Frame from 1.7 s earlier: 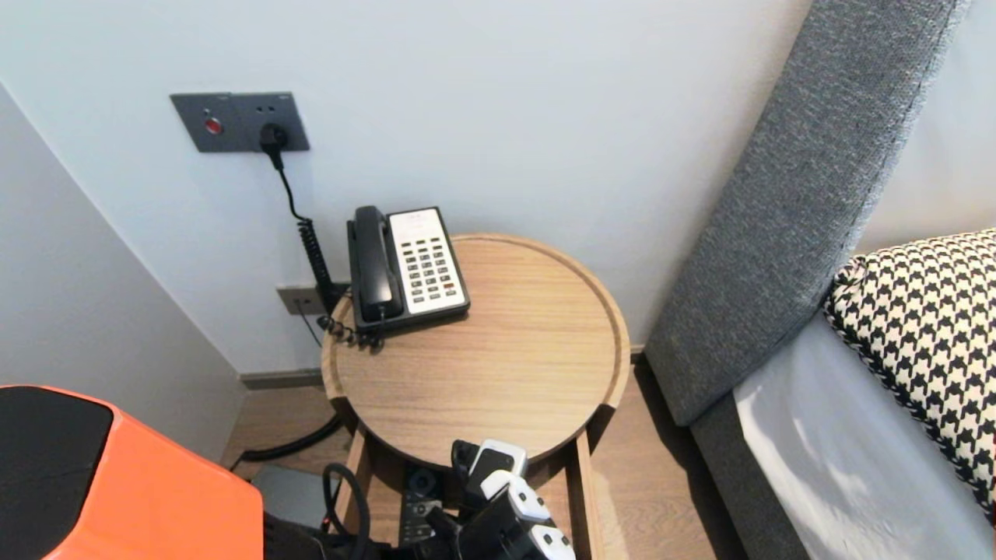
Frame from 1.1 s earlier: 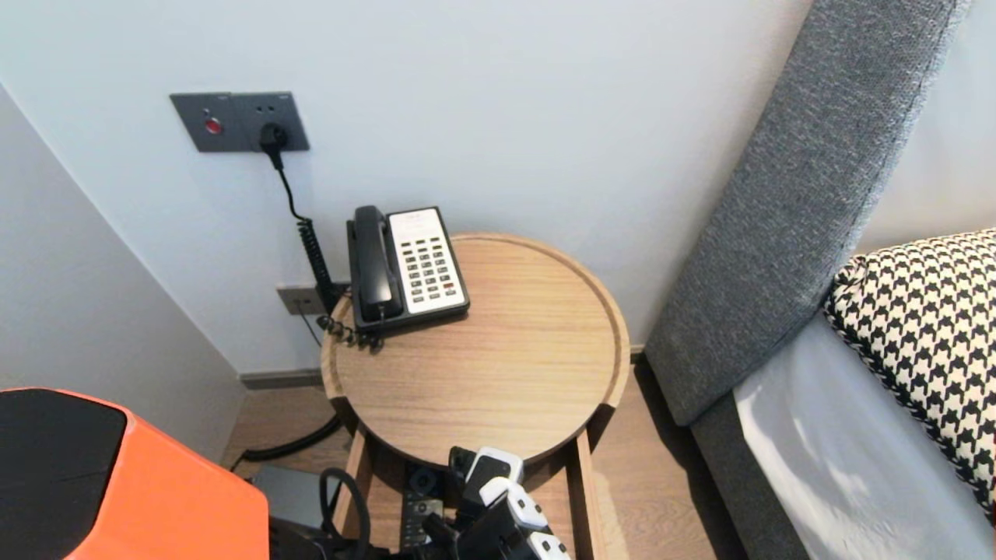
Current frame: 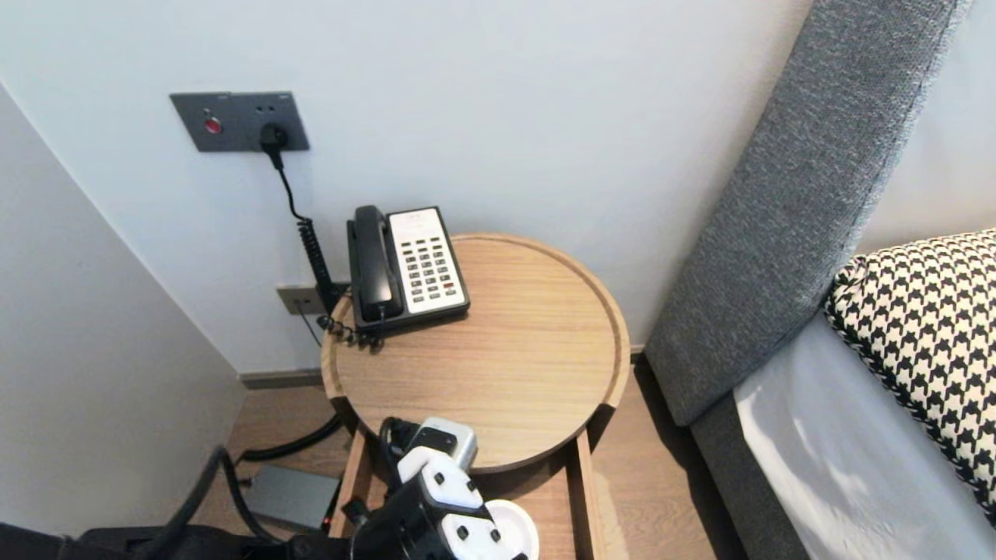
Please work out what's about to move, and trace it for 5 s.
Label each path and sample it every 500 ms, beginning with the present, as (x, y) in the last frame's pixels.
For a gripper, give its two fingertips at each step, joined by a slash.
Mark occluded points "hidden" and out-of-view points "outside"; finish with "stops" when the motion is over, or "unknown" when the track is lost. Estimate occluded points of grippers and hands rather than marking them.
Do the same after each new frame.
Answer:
curved wooden drawer: (464, 520) (464, 520) (464, 520) (464, 520) (464, 520) (464, 517) (464, 510) (469, 497) (471, 484) (471, 471) (472, 470)
round white container: (501, 537) (501, 537) (501, 537) (501, 537) (501, 537) (500, 526) (500, 501) (502, 461) hidden hidden hidden
robot's left gripper: (427, 520)/outside (362, 514)/(418, 534) outside outside outside outside outside (370, 530)/(372, 530) (392, 492)/(394, 492) (396, 485)/(398, 485) (322, 515)/(324, 515)

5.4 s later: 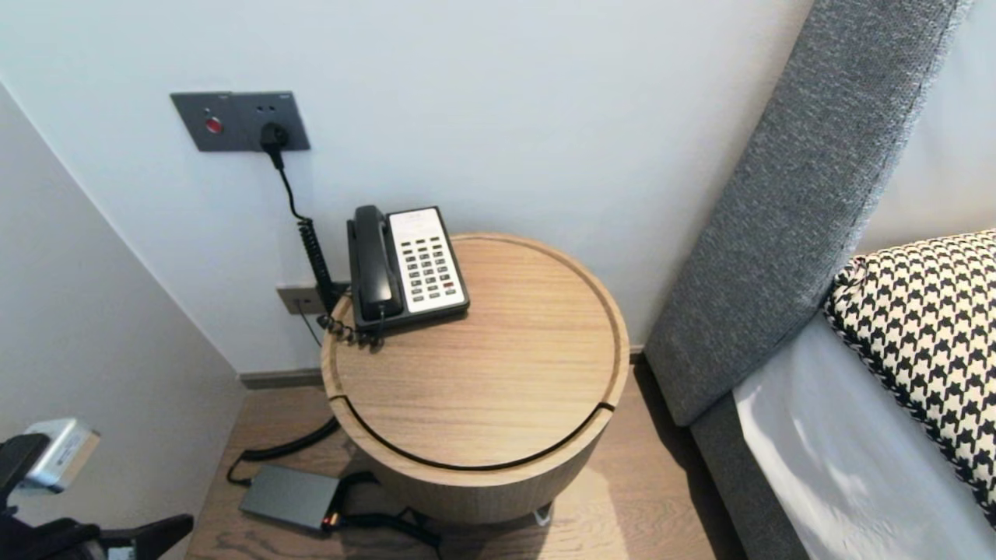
robot's left gripper: (191, 526)/(192, 526) outside outside outside outside outside outside outside outside stops

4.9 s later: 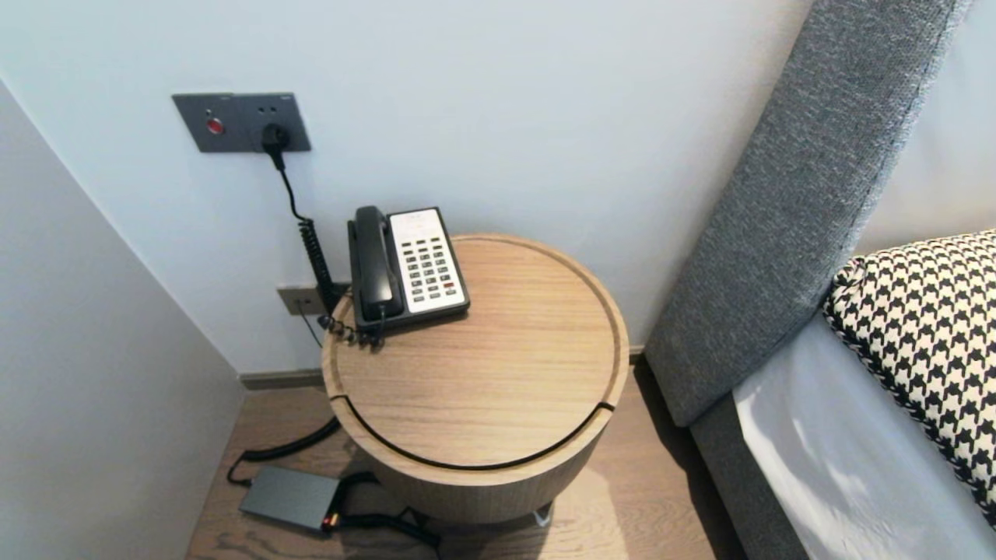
robot's right gripper: outside outside outside outside outside (794, 341)/(796, 342) (667, 387)/(670, 387) (599, 407)/(602, 406) (575, 420)/(577, 419) (571, 437)/(574, 436) (574, 456)/(576, 454)

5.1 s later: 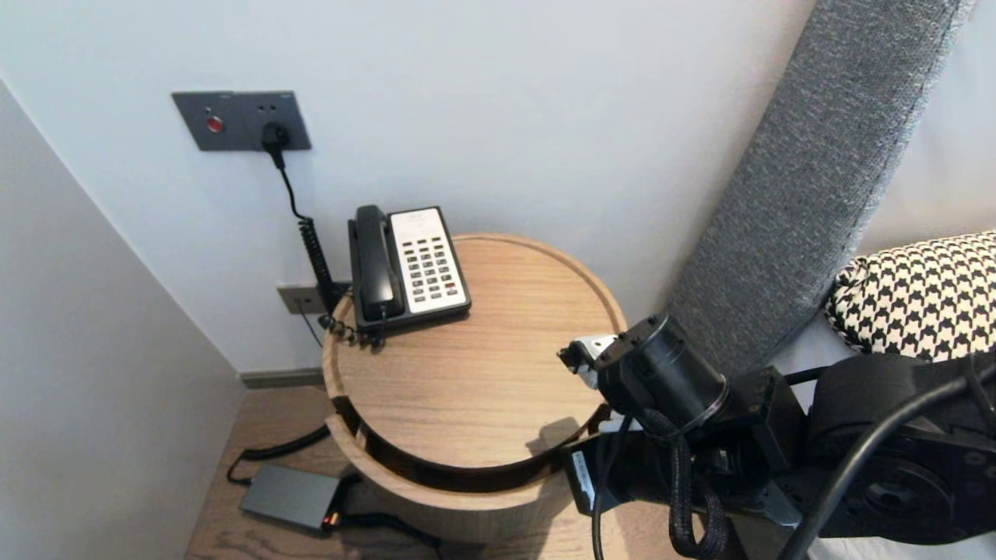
curved wooden drawer: (468, 482) (467, 492) (467, 493) (466, 496) (466, 500) (465, 506) (464, 514) (464, 521) stops
round white container: hidden hidden hidden hidden (503, 459) (502, 480) (502, 509) (501, 539) stops
robot's right gripper: (574, 458)/(576, 457) (579, 489)/(581, 488) (561, 457)/(563, 456) (551, 451)/(553, 450) (562, 475)/(565, 474) (577, 516)/(579, 514) outside outside outside (586, 477)/(589, 476) (571, 531)/(574, 530)

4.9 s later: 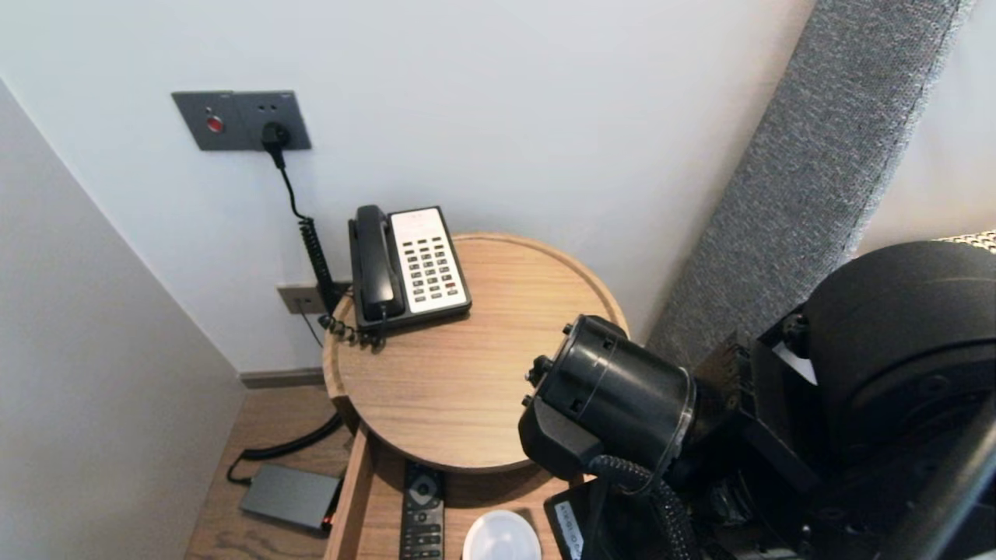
robot's right gripper: (584, 521)/(588, 519) outside/(560, 557) outside/(560, 558) outside/(554, 555) outside/(558, 558) outside/(556, 555) outside/(558, 554) outside/(560, 558) outside outside outside

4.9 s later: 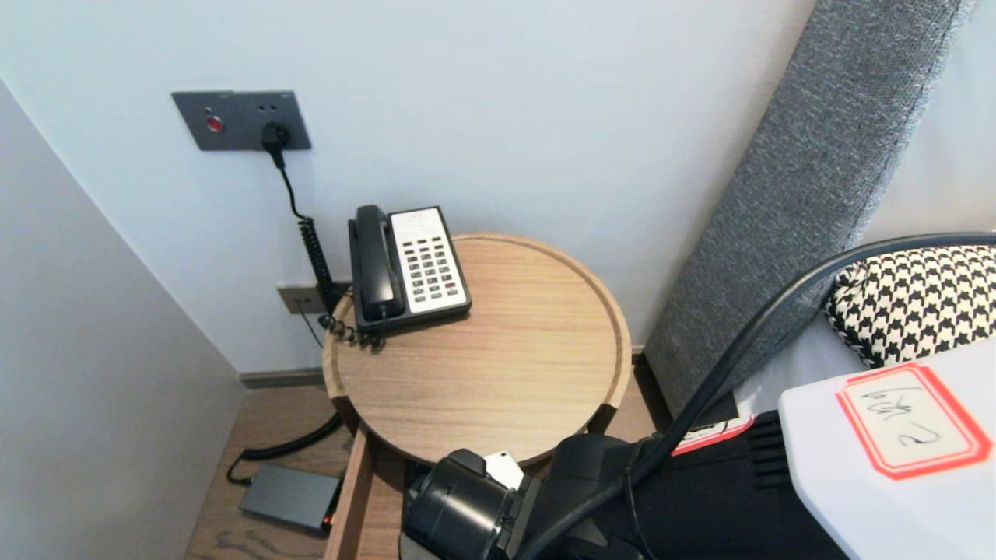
robot's right gripper: outside outside outside outside/(542, 558) outside/(542, 552) outside/(537, 548) outside/(534, 548) outside outside outside/(528, 540) outside/(527, 526)

